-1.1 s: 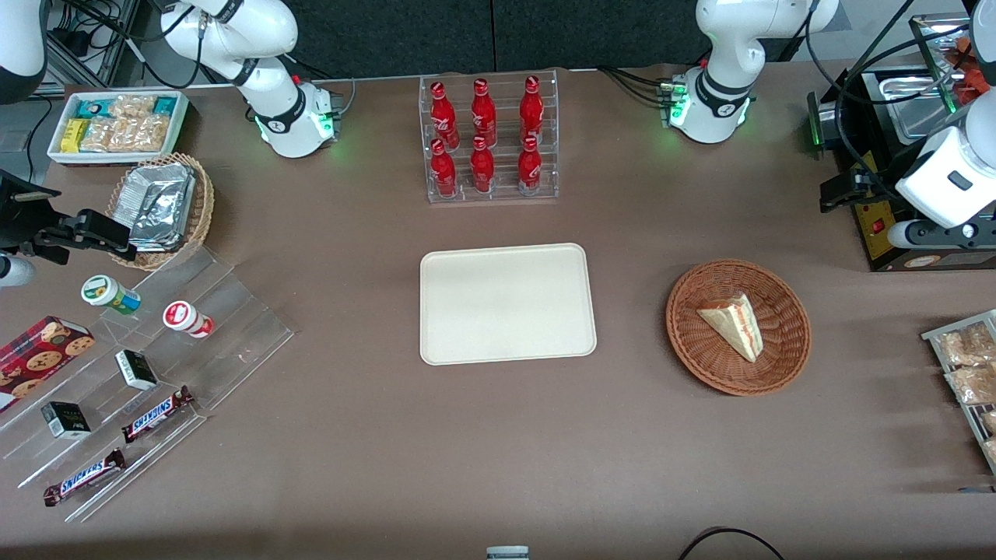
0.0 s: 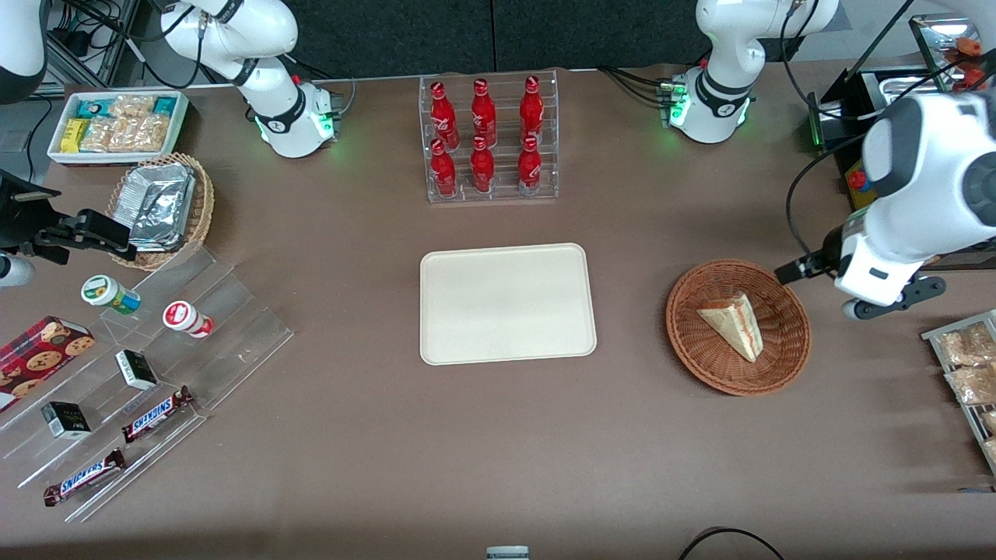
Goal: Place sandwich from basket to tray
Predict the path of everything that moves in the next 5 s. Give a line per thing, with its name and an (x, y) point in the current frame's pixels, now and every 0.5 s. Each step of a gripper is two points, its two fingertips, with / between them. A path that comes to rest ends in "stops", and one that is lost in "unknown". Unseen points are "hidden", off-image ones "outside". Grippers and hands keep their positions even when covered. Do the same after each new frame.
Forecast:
triangular sandwich: (735, 325) (735, 325) (735, 325) (735, 325) (735, 325) (735, 325) (735, 325) (740, 326) (708, 316) (623, 308) (547, 309)
gripper: (782, 278)/(830, 261) (750, 306)/(786, 281) (734, 318)/(766, 292) (726, 319)/(758, 294) (722, 321)/(754, 296) (723, 320)/(745, 302) (729, 315)/(737, 309) (737, 314)/(742, 310) (725, 298)/(732, 294) (611, 274)/(619, 272) (540, 290)/(547, 289)

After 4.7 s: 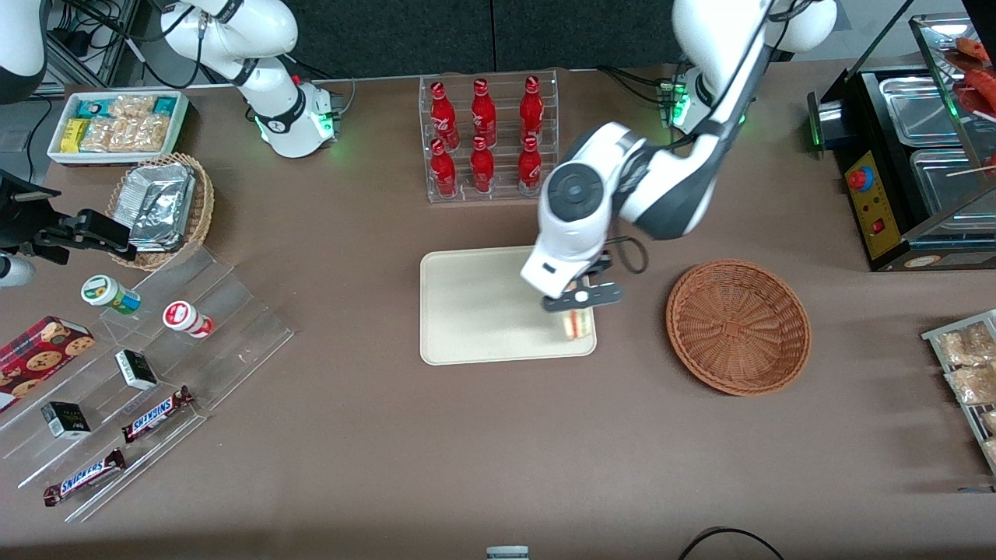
triangular sandwich: (573, 306) (528, 310) (512, 304) (501, 299) stops
gripper: (565, 282)/(573, 280) (522, 288)/(529, 288) (499, 279)/(505, 279) (492, 281)/(509, 281) (509, 287)/(556, 278) (623, 288)/(675, 269) (728, 283)/(785, 267) (812, 264)/(872, 251) (823, 251)/(879, 242) (818, 217)/(879, 216) (826, 209)/(889, 209)

